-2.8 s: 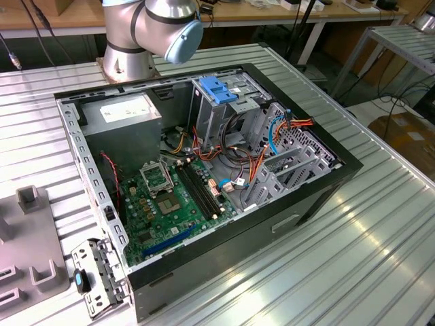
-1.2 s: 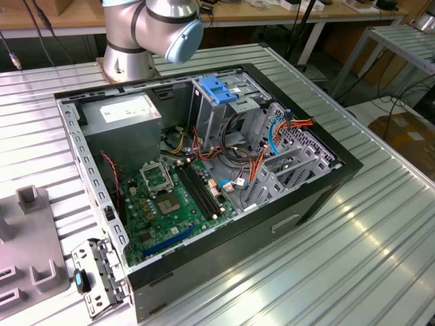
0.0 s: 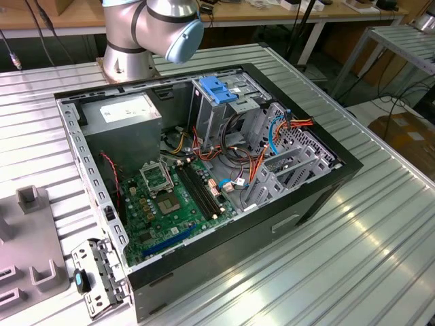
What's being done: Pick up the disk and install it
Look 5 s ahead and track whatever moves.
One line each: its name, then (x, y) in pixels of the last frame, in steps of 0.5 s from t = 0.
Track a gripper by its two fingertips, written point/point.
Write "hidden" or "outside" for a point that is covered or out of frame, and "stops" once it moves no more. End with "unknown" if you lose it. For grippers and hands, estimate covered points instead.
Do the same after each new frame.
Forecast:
hard disk in blue caddy: hidden hidden hidden hidden hidden (2, 94) (4, 86) (6, 77) (8, 68) (11, 63) (16, 58)

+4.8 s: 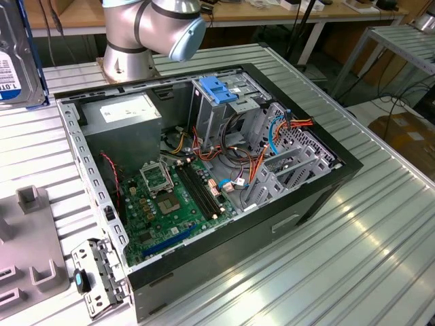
hard disk in blue caddy: (14, 60) (19, 56) (23, 54) (28, 54) (32, 53) (35, 55) (38, 58) (47, 57) (59, 56) (77, 55) (96, 53)
gripper: outside outside outside outside outside outside outside outside/(1, 36) (19, 22)/(23, 35) (49, 22)/(54, 34) (66, 21)/(72, 33)

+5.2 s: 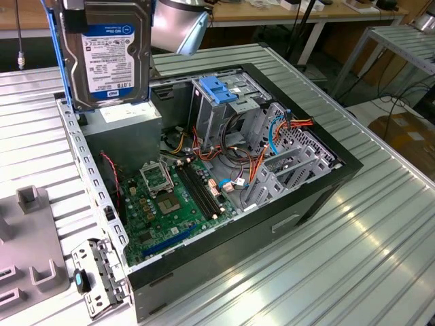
hard disk in blue caddy: (103, 53) (116, 52) (128, 51) (138, 51) (150, 50) (161, 49) (170, 49) (176, 49) (177, 50) stops
gripper: (73, 21)/(79, 33) (87, 21)/(93, 32) (101, 20)/(108, 31) (112, 20)/(119, 31) (126, 20)/(134, 30) (137, 19)/(145, 29) (148, 19)/(156, 29) (153, 21)/(162, 31) (155, 23)/(163, 33) stops

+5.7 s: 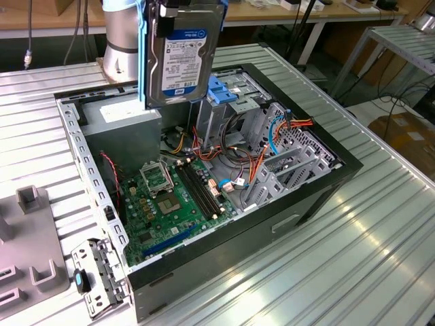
hard disk in blue caddy: (181, 54) (183, 56) (185, 58) (187, 62) (189, 63) (190, 64) (192, 66) (193, 68) (195, 70) stops
gripper: (157, 25)/(166, 36) (158, 27)/(167, 37) (162, 31)/(171, 41) (164, 33)/(173, 44) (165, 35)/(175, 46) (167, 36)/(176, 47) (168, 38)/(178, 50) (171, 41)/(181, 53) (172, 43)/(182, 55) stops

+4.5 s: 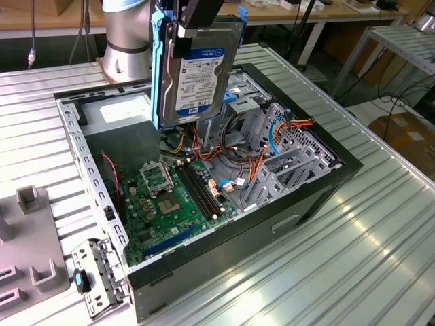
hard disk in blue caddy: (196, 72) (197, 73) (197, 73) (198, 74) (198, 75) (204, 79) (213, 83) (222, 88) (232, 99) (242, 104) (249, 105)
gripper: (173, 44)/(183, 56) (174, 45)/(184, 57) (174, 46)/(184, 57) (175, 46)/(185, 58) (175, 47)/(186, 59) (181, 51)/(192, 63) (196, 54)/(206, 66) (202, 60)/(213, 72) (214, 74)/(225, 86) (223, 79)/(235, 92) (234, 80)/(246, 93)

